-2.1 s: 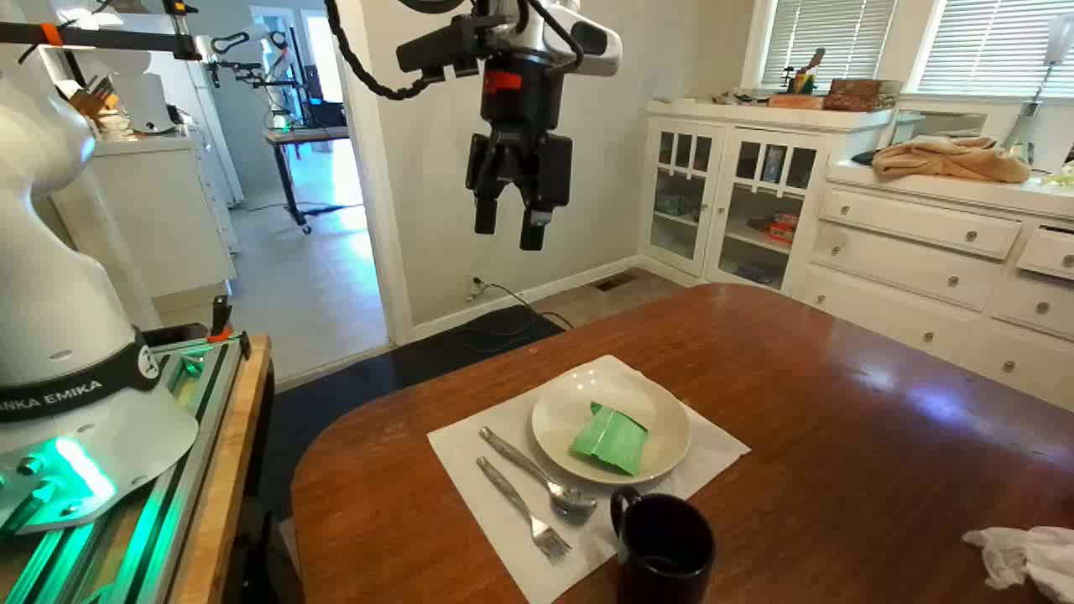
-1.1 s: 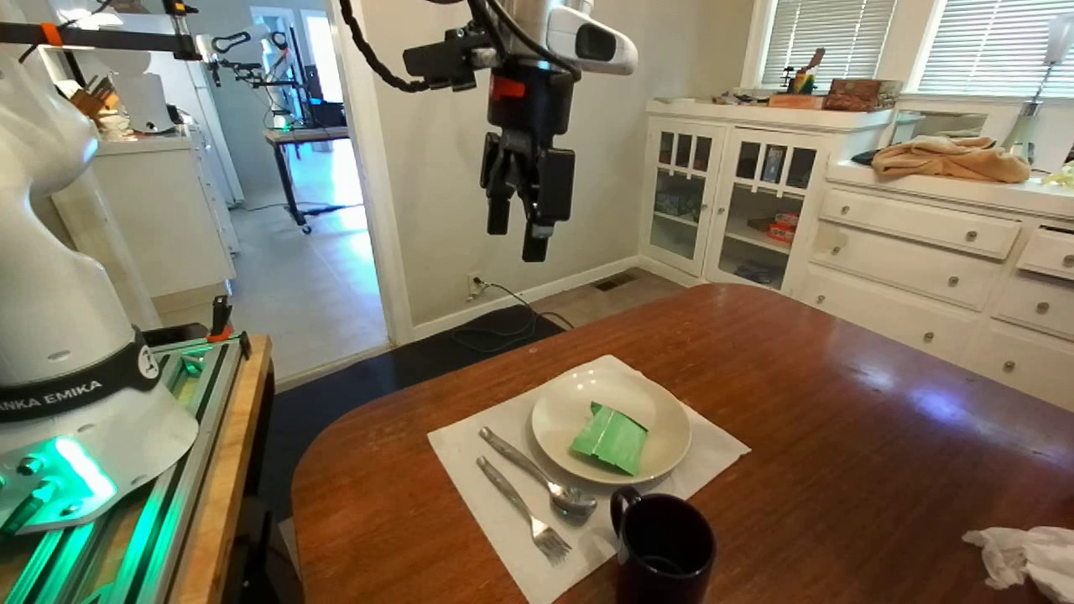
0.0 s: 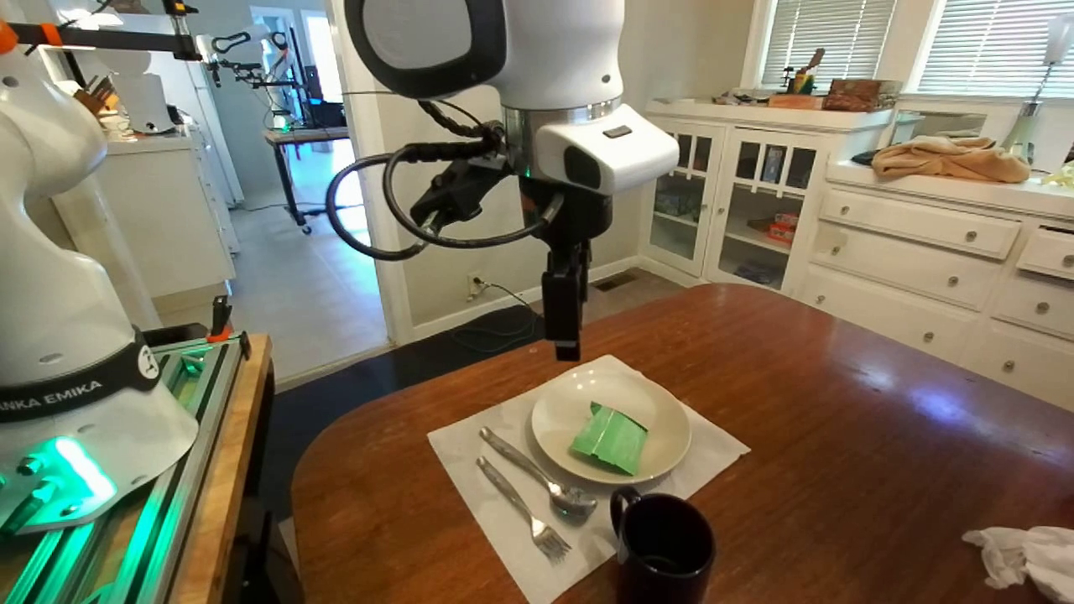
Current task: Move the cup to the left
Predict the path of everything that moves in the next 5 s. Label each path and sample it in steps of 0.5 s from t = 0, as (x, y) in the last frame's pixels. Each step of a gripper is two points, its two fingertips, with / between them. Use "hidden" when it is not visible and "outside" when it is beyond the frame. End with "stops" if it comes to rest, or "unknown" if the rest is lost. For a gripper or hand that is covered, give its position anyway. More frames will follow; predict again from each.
black mug: (663, 552) (663, 552) (663, 552) (663, 552) (663, 552) (663, 552) (663, 552) (663, 552) (682, 530) (705, 504) (729, 477)
gripper: (569, 359)/(576, 305) (564, 370)/(580, 314) (554, 411)/(595, 354) (548, 423)/(594, 368) (593, 431)/(643, 377) (599, 468)/(659, 422) (589, 505)/(654, 463) (610, 510)/(661, 475) (624, 514)/(655, 492) (639, 511)/(652, 501) (677, 453)/(686, 442)

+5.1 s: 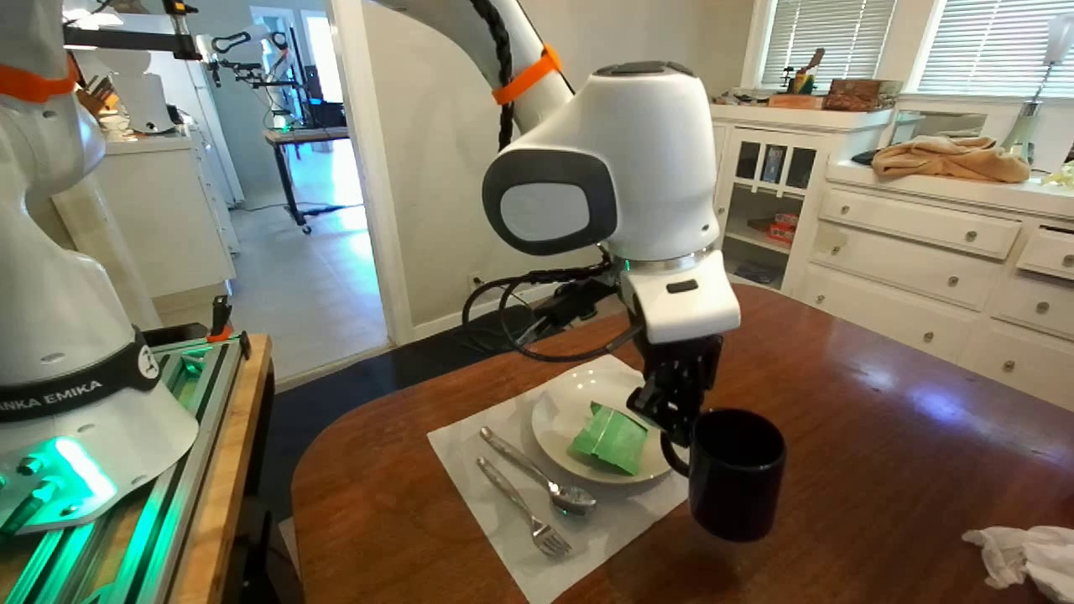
black mug: (732, 473) (711, 370) (670, 326) (646, 322) stops
gripper: (680, 442)/(689, 431) (667, 353)/(670, 343) (630, 319)/(630, 311) (612, 322)/(611, 314) (608, 320)/(607, 313) (611, 314)/(609, 307) (623, 317)/(620, 311) (624, 324)/(620, 317) (627, 325)/(620, 314) (645, 323)/(626, 297) (655, 308)/(640, 279)

